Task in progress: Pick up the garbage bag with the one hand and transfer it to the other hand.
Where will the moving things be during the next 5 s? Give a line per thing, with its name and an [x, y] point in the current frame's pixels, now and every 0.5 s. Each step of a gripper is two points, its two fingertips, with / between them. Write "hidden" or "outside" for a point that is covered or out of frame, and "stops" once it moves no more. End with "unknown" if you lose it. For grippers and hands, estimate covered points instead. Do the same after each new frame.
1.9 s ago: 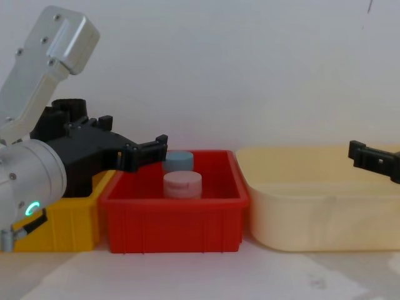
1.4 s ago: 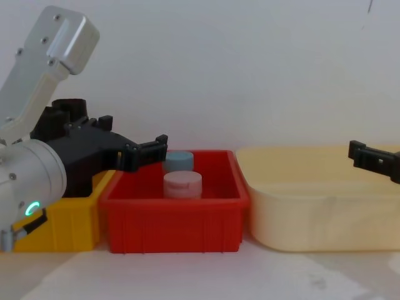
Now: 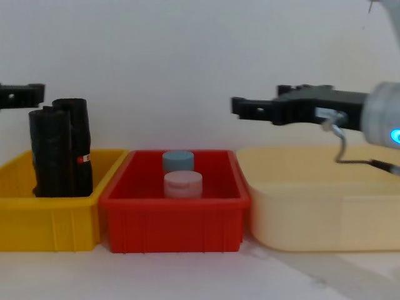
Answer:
black garbage bag roll: [54, 165] [54, 165] [54, 165] [54, 165] [54, 165] [54, 165] [54, 165] [54, 165] [52, 165] [51, 162] [54, 150]
pink-lidded toothpick jar: [183, 201] [183, 201] [183, 201] [183, 201] [183, 201] [183, 201] [183, 201] [183, 201] [185, 200] [187, 198] [188, 190]
robot's left gripper: outside/[36, 88] outside/[44, 103] [9, 107]/[58, 120] [24, 119]/[70, 131] [34, 124]/[78, 134] [37, 125]/[81, 135] [38, 125]/[81, 135] [38, 126]/[82, 135] [41, 126]/[80, 134] [49, 128]/[71, 132] [50, 128]/[69, 132]
robot's right gripper: [224, 101]/[267, 87] [183, 106]/[223, 91] [172, 115]/[212, 100] [174, 124]/[214, 109] [172, 135]/[211, 120] [164, 148]/[202, 134] [159, 165]/[197, 151] [161, 181]/[198, 165] [165, 189]/[198, 175] [170, 188]/[194, 178] [170, 189]/[194, 179]

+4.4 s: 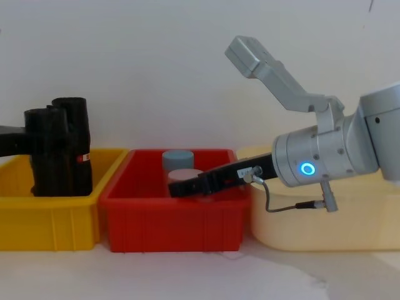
black garbage bag roll: [51, 164] [53, 153] [56, 141] [102, 88] [148, 34] [214, 41] [280, 48] [346, 55] [357, 59] [361, 60] [361, 61]
pink-lidded toothpick jar: [187, 199] [188, 191] [189, 183] [238, 130] [286, 76] hidden hidden hidden hidden hidden hidden
robot's left gripper: [48, 127]/[73, 133] [50, 128]/[69, 132] [54, 101]/[74, 106] [81, 18]/[100, 22] outside outside [312, 4]/[330, 1] [347, 14]/[366, 10] [359, 17]/[379, 13] [363, 18]/[383, 14] [363, 18]/[383, 14]
robot's right gripper: [170, 188]/[194, 178] [170, 189]/[194, 179] [172, 171]/[196, 161] [205, 101]/[230, 91] [271, 59]/[299, 49] [343, 62]/[375, 51] outside outside [398, 108]/outside [344, 67]/[392, 50] [320, 48]/[368, 32]

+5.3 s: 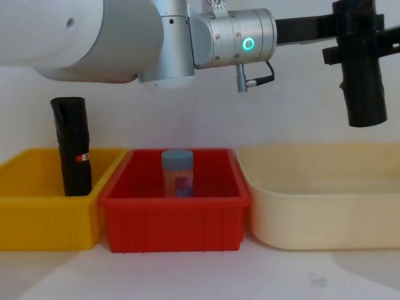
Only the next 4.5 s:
black garbage bag roll: [361, 61] [361, 61] [361, 61] [361, 61] [361, 61] [362, 63] [366, 69] [369, 95] [369, 155] [369, 156]
robot's left gripper: [365, 19]/[384, 14] [364, 19]/[384, 15] [364, 19]/[384, 15] [364, 19]/[384, 15] [364, 19]/[384, 15] [361, 20]/[389, 14] [353, 21]/[397, 12] stops
robot's right gripper: [324, 53]/[372, 35] [331, 56]/[380, 36] [328, 74]/[376, 55] [329, 80]/[368, 65] [335, 79]/[360, 69] [335, 81]/[361, 71] [344, 86]/[369, 77] [343, 102]/[370, 94] [335, 110]/[376, 98] [335, 111]/[376, 100]

